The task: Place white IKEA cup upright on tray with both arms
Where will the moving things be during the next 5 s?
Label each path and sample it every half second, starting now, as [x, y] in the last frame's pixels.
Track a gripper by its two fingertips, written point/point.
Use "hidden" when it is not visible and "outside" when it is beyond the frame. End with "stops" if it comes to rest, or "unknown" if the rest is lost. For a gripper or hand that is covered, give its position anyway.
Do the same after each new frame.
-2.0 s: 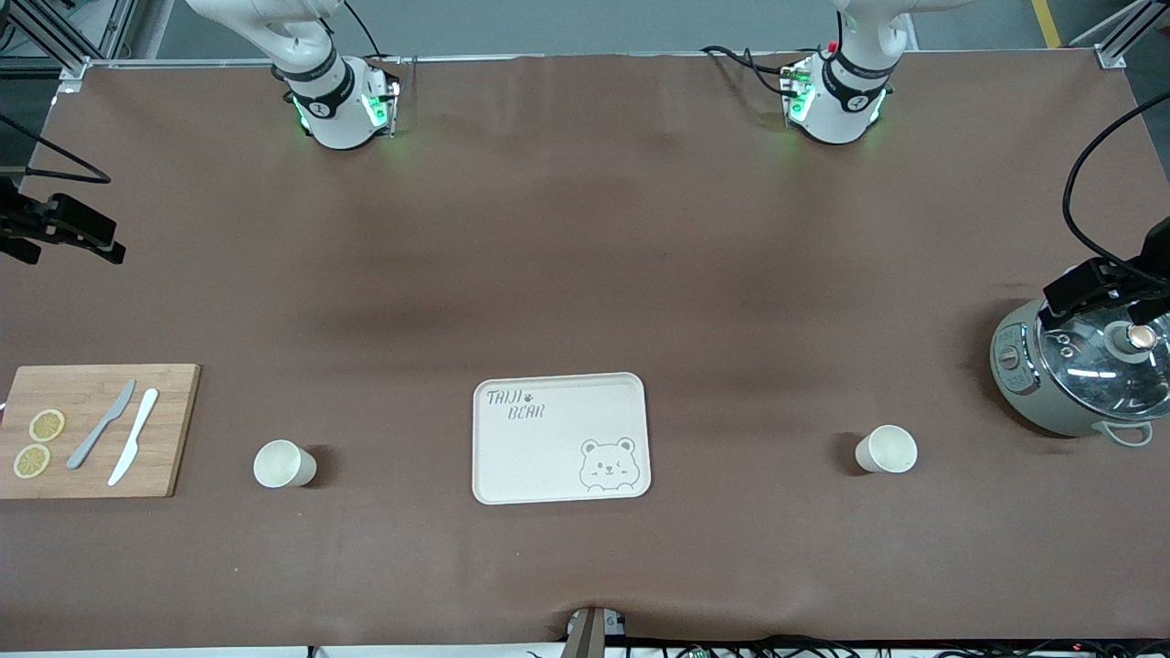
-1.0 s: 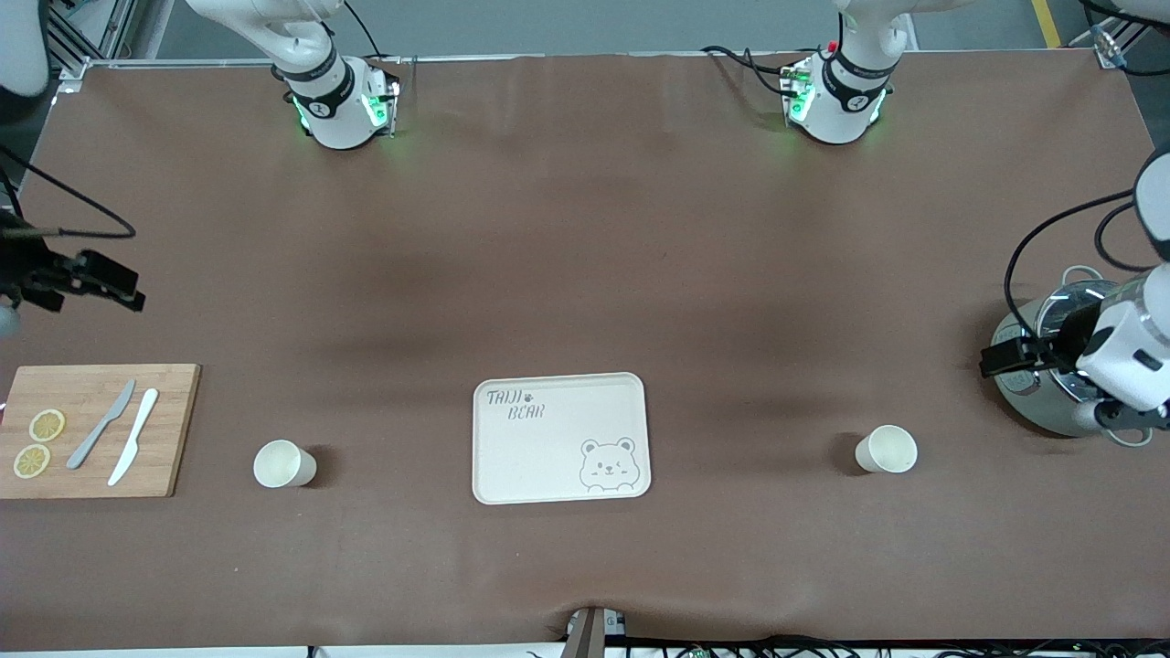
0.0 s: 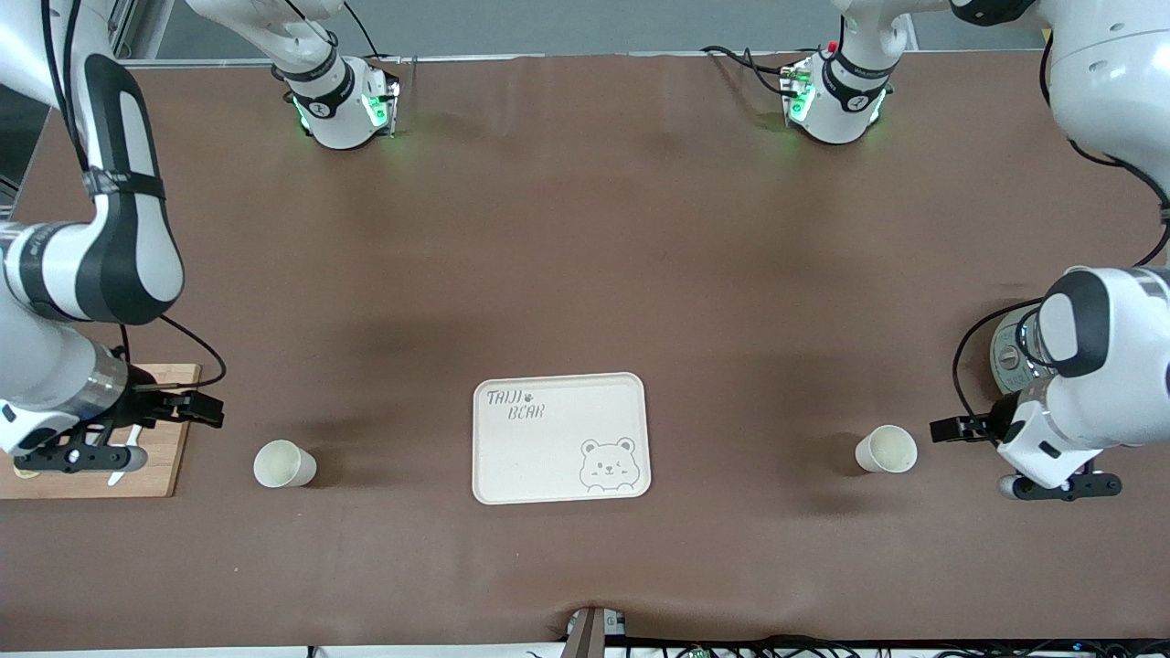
white cup: [283, 464] [283, 464] [283, 464] [283, 464] [283, 464] [283, 464] [289, 465] [296, 466] [307, 465] [358, 454] [434, 441]
white cup: [887, 450] [887, 450] [887, 450] [887, 450] [890, 459] [888, 469] [839, 463] [767, 451] [699, 438] [647, 424] [619, 415]
robot's left gripper: [935, 437]/[992, 433] [904, 447]/[958, 444] [885, 458]/[936, 455] [882, 458]/[913, 457] [898, 463]/[899, 462] [903, 477]/[905, 477] [857, 472]/[859, 472] [787, 458]/[789, 458] [707, 437]/[709, 436] [653, 420]/[654, 419] [629, 412]/[630, 411]
robot's right gripper: [158, 423]/[219, 422] [194, 445]/[251, 444] [213, 455]/[266, 454] [224, 464]/[276, 464] [234, 469]/[285, 469] [242, 470]/[284, 469] [265, 472]/[270, 471] [267, 473]/[269, 473] [292, 464]/[294, 464] [333, 455]/[336, 456] [435, 427]/[437, 427]

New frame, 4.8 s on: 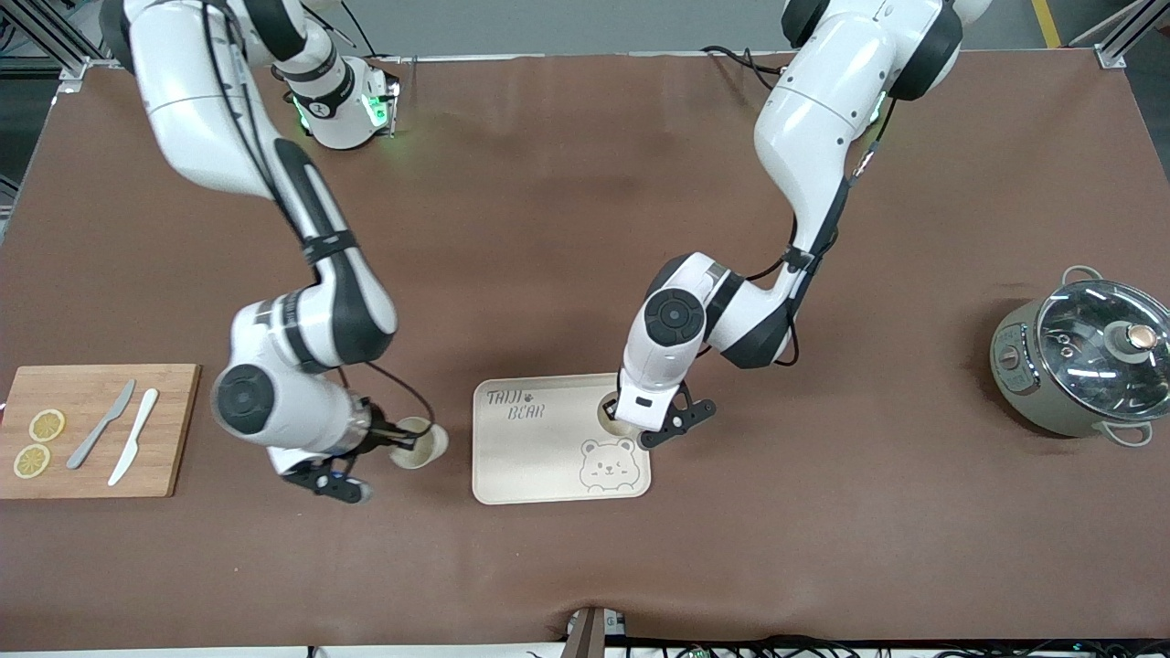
white cup: [419, 442] [466, 438] [512, 433] stops
robot's left gripper: [632, 413]/[633, 412] [627, 412]/[629, 410] [615, 427]/[643, 412] [630, 446]/[665, 425] [679, 441]/[729, 415] [771, 420]/[829, 399] [864, 396]/[929, 381] [957, 365]/[1028, 356] [1003, 312]/[1080, 306] [1016, 286]/[1095, 280] [1031, 285]/[1113, 278]
robot's right gripper: [402, 437]/[404, 438] [474, 422]/[476, 423] [499, 428]/[501, 429] [499, 428]/[501, 429] [499, 430]/[502, 431] [478, 426]/[512, 441] [451, 406]/[500, 428] [336, 258]/[401, 277] [114, 176]/[191, 185] [15, 216]/[93, 218] [25, 229]/[102, 230]

